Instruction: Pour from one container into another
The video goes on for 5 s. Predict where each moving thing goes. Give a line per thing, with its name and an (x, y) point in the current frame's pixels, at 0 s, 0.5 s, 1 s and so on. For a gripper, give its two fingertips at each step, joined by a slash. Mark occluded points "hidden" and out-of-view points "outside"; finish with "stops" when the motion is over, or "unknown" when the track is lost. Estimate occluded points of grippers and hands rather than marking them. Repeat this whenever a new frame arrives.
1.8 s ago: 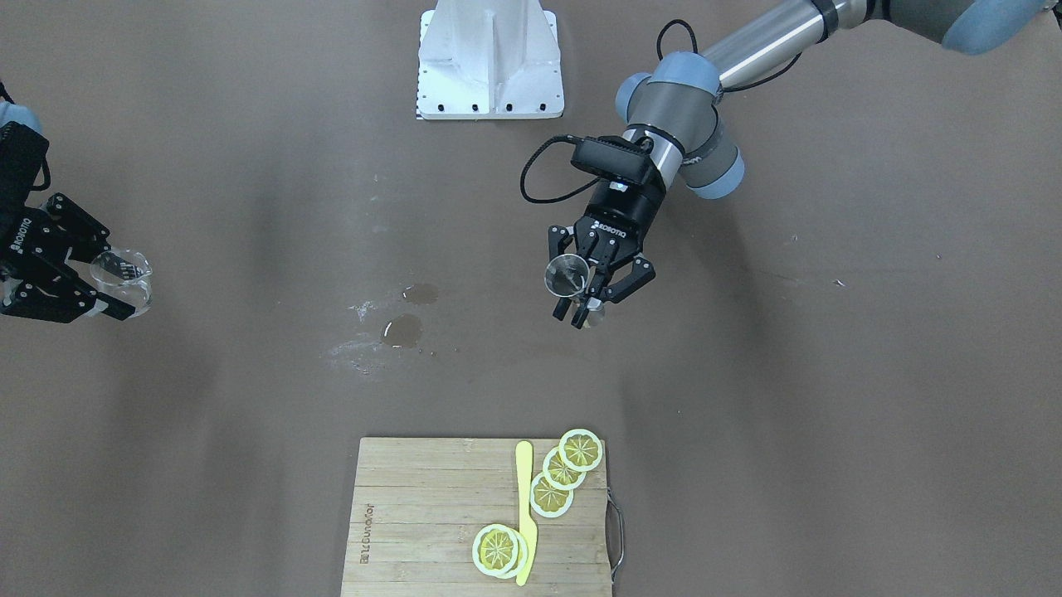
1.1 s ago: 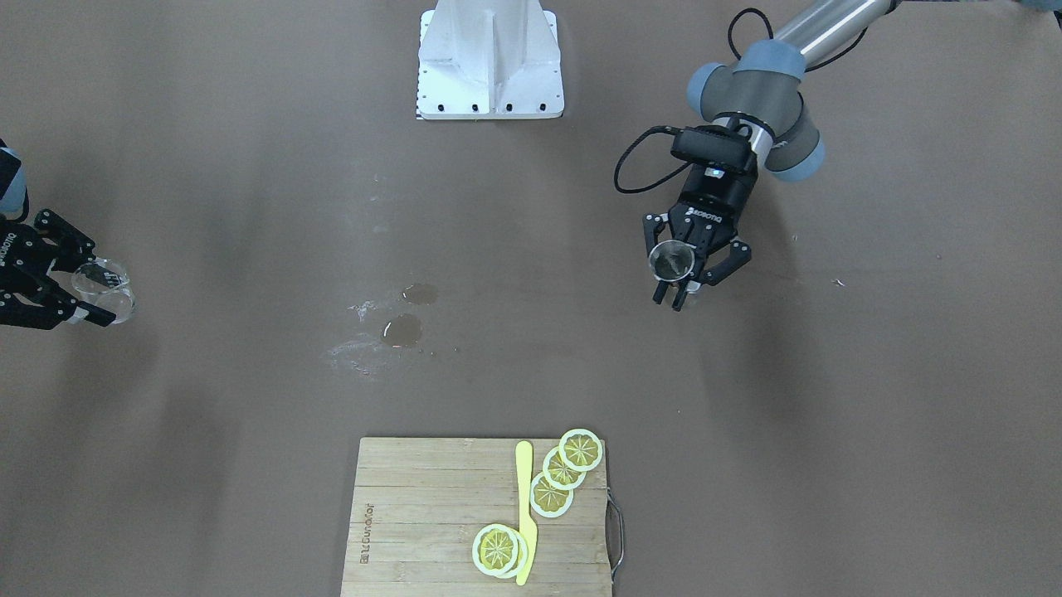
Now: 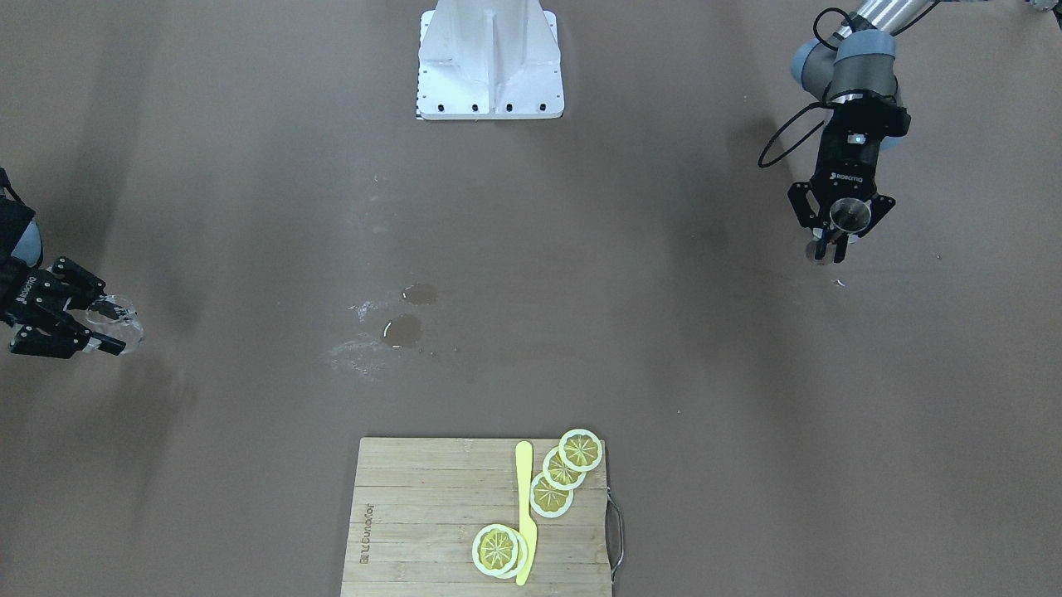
small clear glass cup: (113, 325) (133, 324) (154, 324) (170, 319) (180, 310) (183, 309) (186, 310) (186, 317) (186, 321) stops
metal double-cone jigger: (836, 229) (834, 228) (831, 226) (835, 229) (846, 237) (861, 266) (874, 292) (878, 304) (877, 311) stops
robot's left gripper: (838, 262)/(823, 260) (826, 249)/(812, 247) (831, 252)/(817, 252) (840, 256)/(828, 258) (855, 261)/(843, 263) (877, 288)/(865, 292) (890, 317)/(878, 321) (894, 331)/(883, 335) (892, 334)/(881, 338) (899, 328)/(869, 339) (898, 314)/(850, 331)
robot's right gripper: (145, 320)/(135, 346) (166, 331)/(157, 356) (182, 327)/(174, 352) (201, 310)/(194, 335) (207, 303)/(201, 328) (212, 301)/(206, 325) (214, 300)/(209, 325) (211, 289)/(201, 332) (211, 287)/(200, 333) (212, 288)/(201, 334) (211, 298)/(198, 345)

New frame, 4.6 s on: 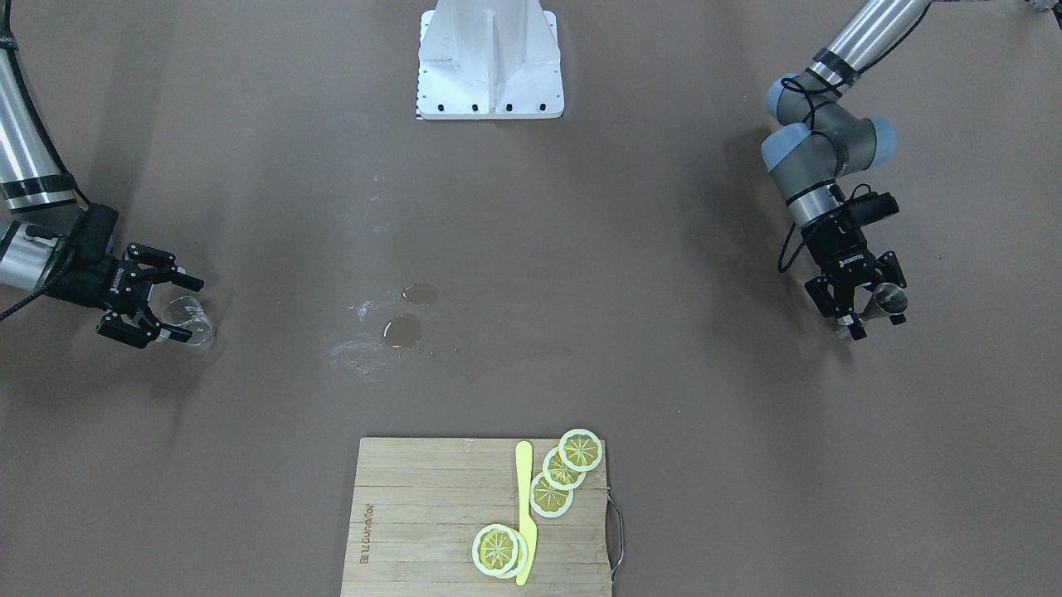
robot's left gripper: (900, 326)/(867, 339) (896, 310)/(847, 327) (866, 267)/(814, 277) (851, 241)/(797, 248) (836, 244)/(776, 240) (892, 262)/(827, 244) (990, 277)/(920, 258) (1041, 276)/(980, 258) outside/(1045, 247) outside outside
robot's right gripper: (212, 289)/(201, 334) (211, 301)/(197, 347) (206, 312)/(189, 360) (209, 311)/(189, 362) (212, 303)/(189, 358) (148, 317)/(108, 382) (64, 398)/outside outside outside outside outside

